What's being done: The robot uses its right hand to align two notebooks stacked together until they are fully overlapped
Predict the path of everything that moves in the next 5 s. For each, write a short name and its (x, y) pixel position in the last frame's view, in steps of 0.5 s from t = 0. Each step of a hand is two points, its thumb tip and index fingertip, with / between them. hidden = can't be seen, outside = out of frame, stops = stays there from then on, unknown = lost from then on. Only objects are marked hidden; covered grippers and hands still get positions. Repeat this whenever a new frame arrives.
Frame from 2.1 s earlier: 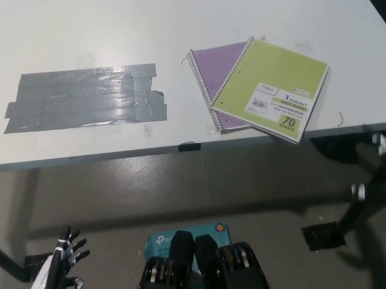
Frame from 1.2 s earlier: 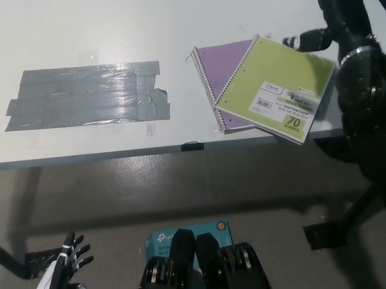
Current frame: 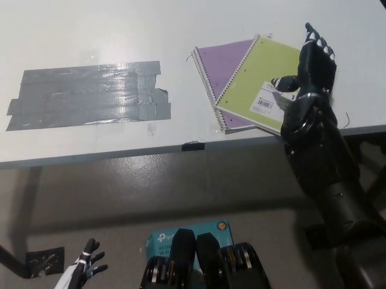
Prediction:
green spiral notebook: (278, 86) (278, 86) (276, 84) (270, 89) (277, 91) (280, 94) (275, 95) (268, 94) (259, 91) (256, 89) (254, 88)
left robot hand: (93, 288)/(92, 239) (94, 288)/(95, 237) (100, 288)/(97, 233) (100, 287)/(94, 232) (97, 284)/(90, 229) (96, 282)/(90, 228) (98, 282)/(91, 228) (100, 283)/(92, 229) (101, 283)/(93, 229) (103, 283)/(95, 229) (107, 283)/(99, 229)
right robot hand: (271, 81)/(307, 23) (258, 103)/(283, 50) (254, 102)/(280, 72) (251, 107)/(269, 80) (264, 123)/(264, 93) (273, 128)/(263, 99) (275, 132)/(258, 103) (275, 131)/(254, 103) (267, 127)/(246, 100) (263, 125)/(243, 100) (262, 124)/(242, 99)

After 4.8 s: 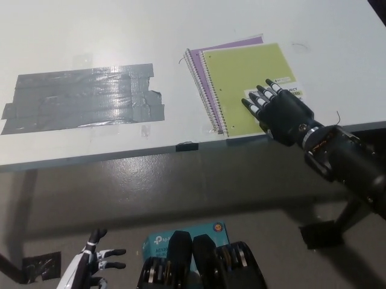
green spiral notebook: (255, 89) (253, 87) (250, 85) (248, 84) (248, 82) (248, 81) (252, 81) (254, 81) (255, 81) (248, 83) (246, 83)
left robot hand: (106, 283)/(98, 229) (110, 284)/(103, 230) (112, 287)/(106, 234) (115, 287)/(109, 233) (116, 287)/(110, 233) (115, 287)/(108, 238) (112, 288)/(105, 247) (111, 288)/(104, 253) (110, 288)/(103, 256) (111, 288)/(104, 252) (107, 288)/(99, 251)
right robot hand: (262, 125)/(242, 99) (261, 123)/(241, 98) (258, 120)/(238, 96) (254, 118)/(236, 94) (252, 116)/(236, 92) (252, 111)/(236, 87) (253, 80)/(238, 58) outside outside outside outside

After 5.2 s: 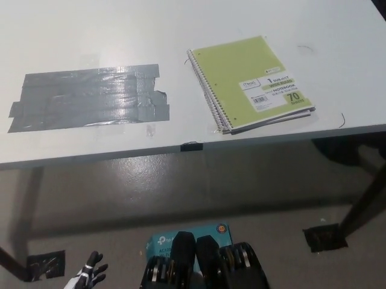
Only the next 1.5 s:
left robot hand: (104, 288)/(96, 252) (105, 288)/(97, 250) (103, 288)/(97, 245) (101, 288)/(97, 240)

